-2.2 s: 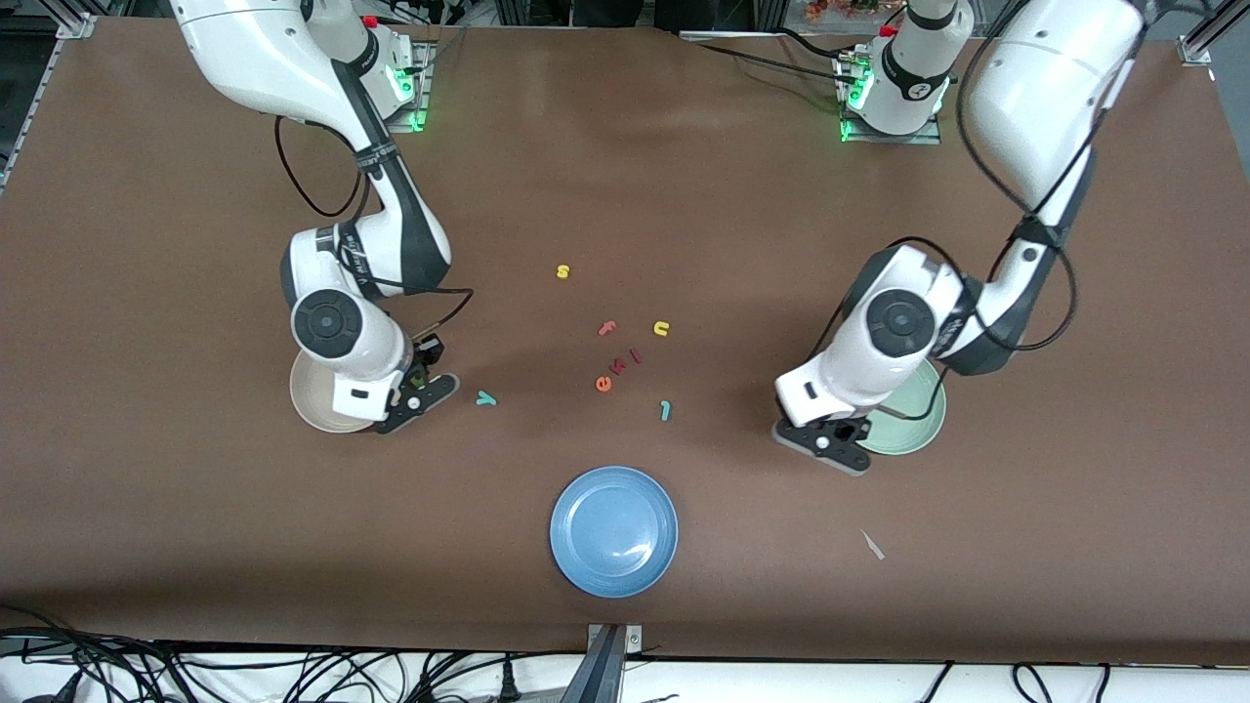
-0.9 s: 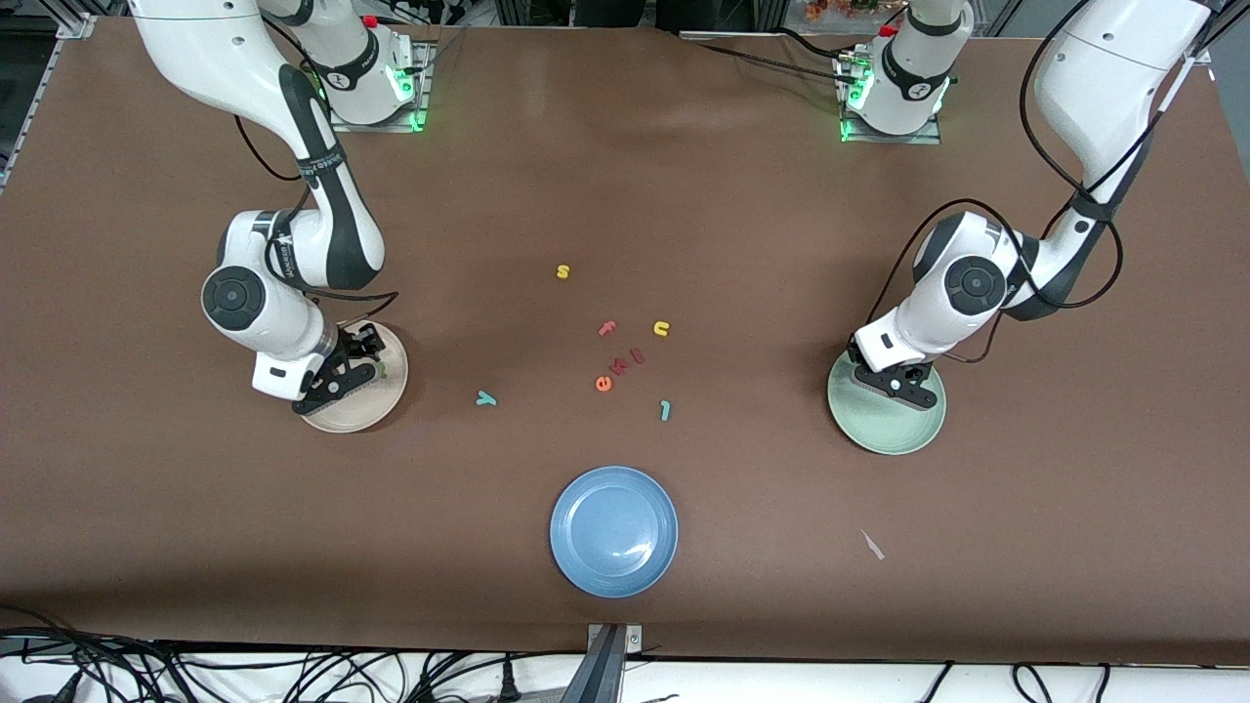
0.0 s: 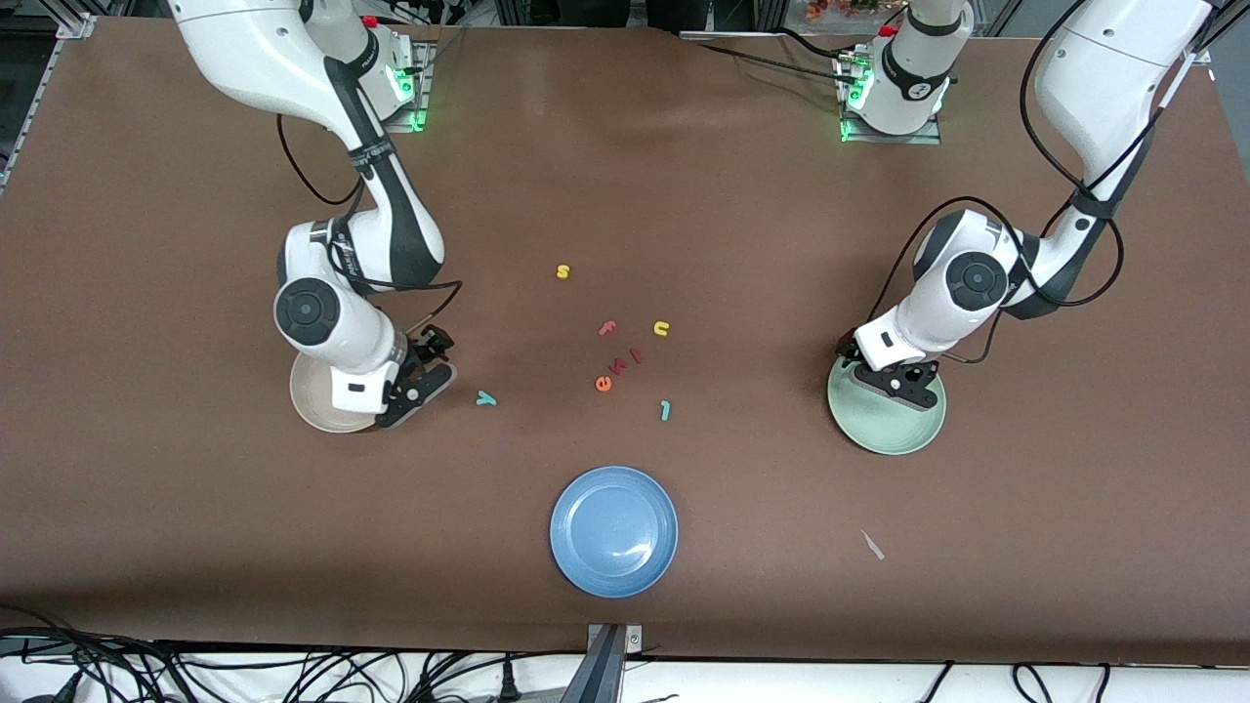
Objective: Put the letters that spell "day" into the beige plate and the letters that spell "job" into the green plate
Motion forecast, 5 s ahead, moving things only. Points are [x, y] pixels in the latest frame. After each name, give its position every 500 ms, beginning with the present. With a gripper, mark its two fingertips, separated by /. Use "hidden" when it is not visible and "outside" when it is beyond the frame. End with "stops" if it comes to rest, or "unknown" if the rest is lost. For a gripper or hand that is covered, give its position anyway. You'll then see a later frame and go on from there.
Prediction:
robot's left gripper: [848, 364]/[893, 383] [849, 361]/[900, 381] [800, 362]/[856, 376] [726, 363]/[782, 370] [675, 386]/[730, 394] [653, 399]/[705, 408] [645, 401]/[691, 410] [655, 407]/[673, 411] stops
robot's right gripper: [397, 391]/[440, 358] [434, 406]/[470, 366] [447, 424]/[475, 379] [466, 427]/[492, 383] [471, 425]/[494, 385] [476, 420]/[492, 392] [481, 415]/[492, 397] stops

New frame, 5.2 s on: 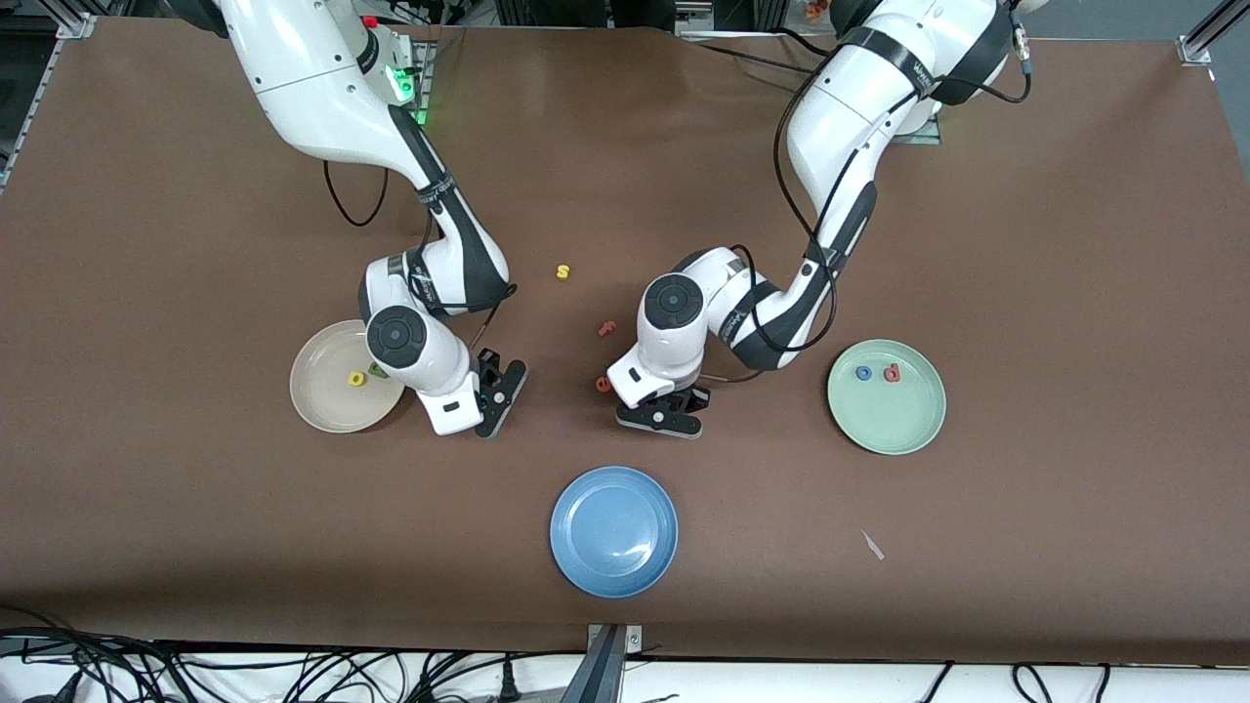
robot's left gripper: [663, 410]/[669, 411] [681, 420]/[688, 421] [760, 414]/[768, 415] [879, 396]/[887, 399] [881, 392]/[888, 396] [882, 388]/[888, 392] [875, 387]/[890, 397] [869, 379]/[915, 408] [902, 335]/[960, 362] [951, 288]/[1025, 306] [1018, 231]/[1105, 241]
robot's right gripper: [485, 403]/[488, 396] [437, 400]/[442, 393] [367, 387]/[373, 381] [330, 374]/[337, 369] [321, 378]/[352, 358] [319, 383]/[367, 356] [323, 378]/[372, 350] [327, 373]/[375, 344] [318, 366]/[371, 342] [289, 345]/[350, 330] [217, 328]/[285, 318]

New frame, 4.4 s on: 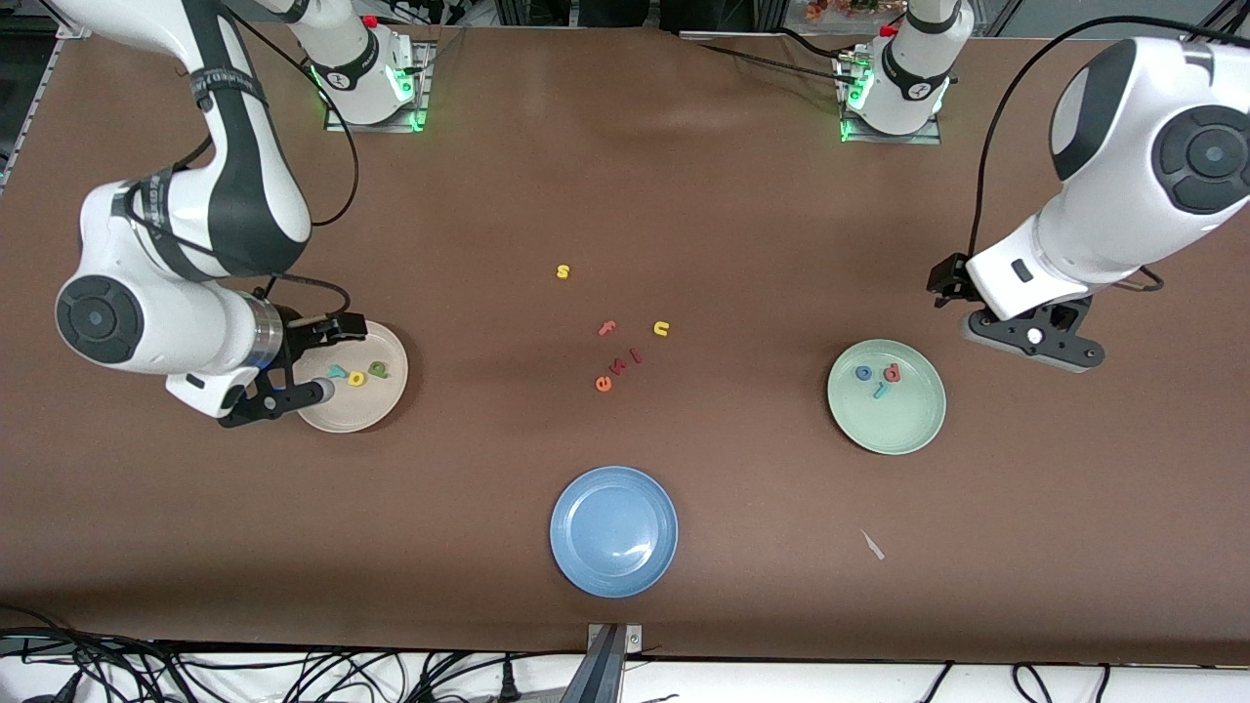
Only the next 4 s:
robot's left gripper: [942, 299]/[1014, 321] [1007, 252]/[1090, 264] [1051, 202]/[1136, 209] [1036, 208]/[1120, 217] stops
robot's right gripper: [298, 350]/[358, 334] [235, 332]/[302, 321] [164, 319]/[235, 312] [140, 291]/[214, 284] [125, 264]/[200, 255] [108, 270]/[185, 260] [98, 283]/[177, 274] stops

